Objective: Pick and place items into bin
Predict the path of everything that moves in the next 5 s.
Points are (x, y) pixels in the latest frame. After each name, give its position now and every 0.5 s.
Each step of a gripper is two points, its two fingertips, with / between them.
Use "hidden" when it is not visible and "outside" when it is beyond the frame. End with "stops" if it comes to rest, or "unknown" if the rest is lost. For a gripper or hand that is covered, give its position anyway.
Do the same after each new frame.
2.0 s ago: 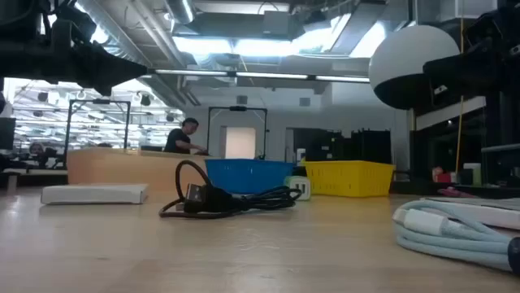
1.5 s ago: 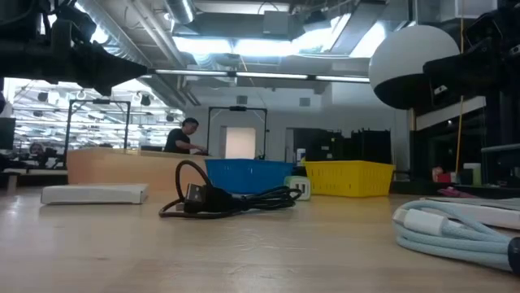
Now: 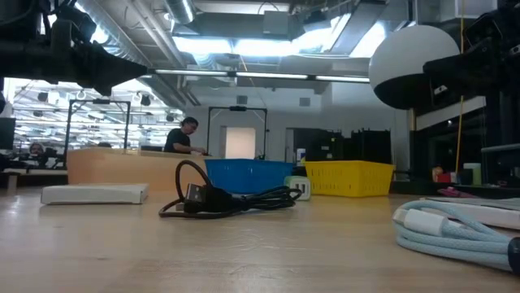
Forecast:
robot's left gripper: (147, 72)/(147, 72) (147, 72)/(147, 72) (147, 72)/(147, 72) (147, 72)/(147, 72) (147, 72)/(147, 72) (147, 72)/(147, 72) (147, 71)/(147, 71) (147, 72)/(147, 72) (146, 76)/(146, 76) (149, 74)/(149, 74) (159, 61)/(159, 61)
robot's right gripper: (427, 68)/(427, 68) (427, 68)/(427, 68) (427, 68)/(427, 68) (427, 68)/(427, 68) (427, 68)/(427, 68) (427, 68)/(427, 68) (427, 68)/(427, 68) (426, 66)/(426, 66) (426, 60)/(426, 60) (418, 53)/(418, 53) (396, 45)/(396, 45)

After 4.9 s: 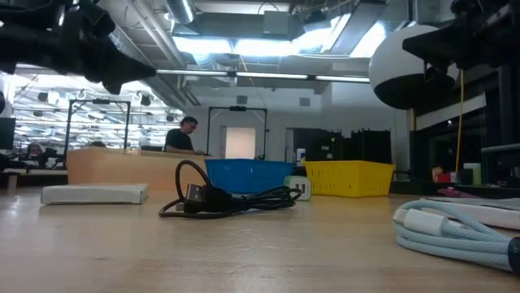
robot's left gripper: (156, 73)/(156, 73) (169, 65)/(169, 65) (181, 53)/(181, 53) (172, 81)/(172, 81) (139, 101)/(139, 101) (118, 118)/(118, 117) (84, 124)/(84, 124) (64, 135)/(64, 135) (77, 135)/(77, 135) (78, 144)/(78, 144) (82, 168)/(82, 168)
robot's right gripper: (403, 45)/(403, 45) (373, 47)/(373, 48) (342, 52)/(342, 52) (306, 72)/(305, 76) (268, 93)/(268, 96) (235, 108)/(235, 109) (231, 107)/(232, 108) (227, 97)/(229, 100) (203, 108)/(206, 111) (190, 122)/(193, 124) (190, 122)/(193, 124)

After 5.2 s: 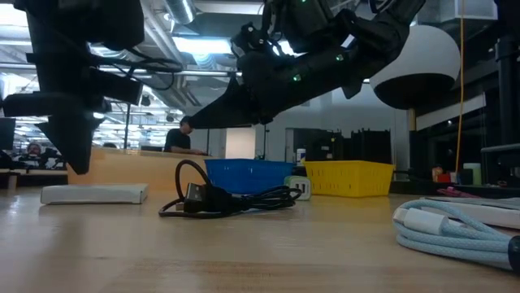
robot's left gripper: (84, 173)/(84, 173) (86, 174)/(86, 174) (90, 172)/(89, 172) (90, 158)/(90, 158) (85, 178)/(85, 178) (86, 180)/(86, 180) (89, 179)/(89, 179) (87, 183)/(87, 183) (86, 187)/(86, 187) (88, 188)/(88, 188) (91, 187)/(91, 187)
robot's right gripper: (190, 123)/(194, 124) (190, 124)/(194, 127) (184, 116)/(188, 120) (181, 108)/(186, 113) (182, 110)/(188, 116) (184, 113)/(189, 118) (184, 113)/(189, 118) (184, 114)/(189, 119) (185, 118)/(190, 122) (155, 131)/(162, 131) (136, 145)/(142, 139)

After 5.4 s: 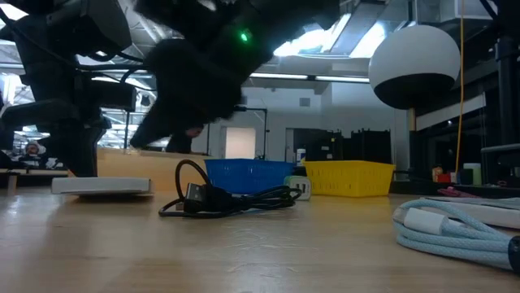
flat white box: (102, 186) (103, 186) (104, 186) (104, 186) (106, 188) (112, 193) (114, 195) (114, 195) (138, 195) (169, 194) (177, 193)
robot's left gripper: (91, 187)/(90, 187) (90, 187)/(90, 187) (90, 187)/(90, 187) (90, 187)/(90, 187) (90, 187)/(90, 187) (102, 184)/(102, 184) (109, 184)/(109, 184) (112, 162)/(112, 162) (133, 192)/(133, 192) (166, 184)/(166, 184) (158, 155)/(158, 155)
robot's right gripper: (135, 139)/(144, 133) (130, 134)/(149, 126) (126, 154)/(147, 142) (122, 135)/(144, 125) (118, 159)/(141, 145) (141, 175)/(159, 155) (135, 160)/(154, 143) (148, 109)/(167, 99) (147, 106)/(167, 97) (173, 121)/(189, 108) (188, 149)/(196, 133)

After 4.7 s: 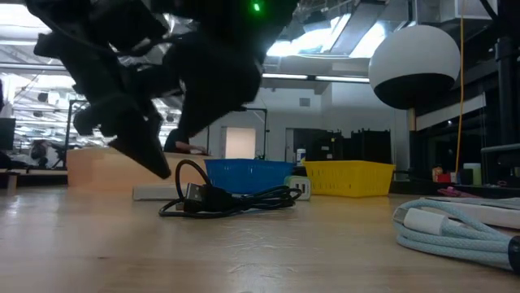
flat white box: (178, 193) (176, 193) (174, 192) (172, 192) (179, 192) (175, 193) (175, 192) (175, 189) (175, 189) (174, 187) (172, 181)
robot's left gripper: (167, 177)/(167, 177) (155, 161)/(155, 161) (152, 167)/(152, 167) (149, 182)/(149, 182) (145, 186)/(145, 186) (141, 179)/(141, 179) (135, 180)/(135, 181) (132, 186)/(132, 186) (131, 187)/(131, 187) stops
robot's right gripper: (183, 137)/(196, 121) (190, 155)/(195, 138) (194, 159)/(198, 143) (195, 160)/(199, 144) (195, 160)/(199, 144) (196, 160)/(200, 144) (196, 160)/(200, 144) (196, 161)/(200, 145) (214, 180)/(215, 161) (204, 190)/(206, 167) (203, 195)/(205, 173)

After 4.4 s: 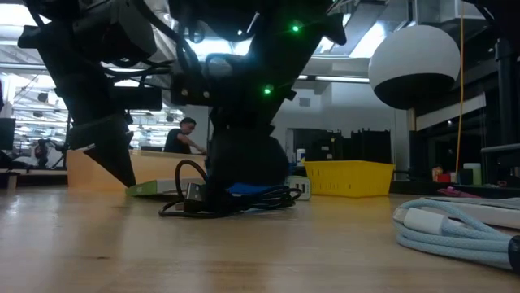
flat white box: (175, 188) (173, 182) (171, 177) (169, 171) (180, 164) (203, 141) (248, 88) (311, 98) (339, 114) (348, 127) (348, 137)
robot's left gripper: (130, 187)/(130, 187) (129, 188)/(129, 188) (127, 189)/(127, 189) (129, 189)/(129, 189) (140, 177)/(140, 177) (145, 124)/(145, 124) (139, 79)/(139, 79) (140, 68)/(140, 68) stops
robot's right gripper: (207, 192)/(208, 169) (204, 197)/(206, 174) (191, 182)/(194, 160) (190, 174)/(190, 165) (199, 165)/(199, 164) (221, 140)/(221, 139) (264, 79)/(264, 79) (330, 95)/(330, 94) (347, 103)/(348, 103) (363, 122)/(363, 121) (355, 133)/(356, 133)

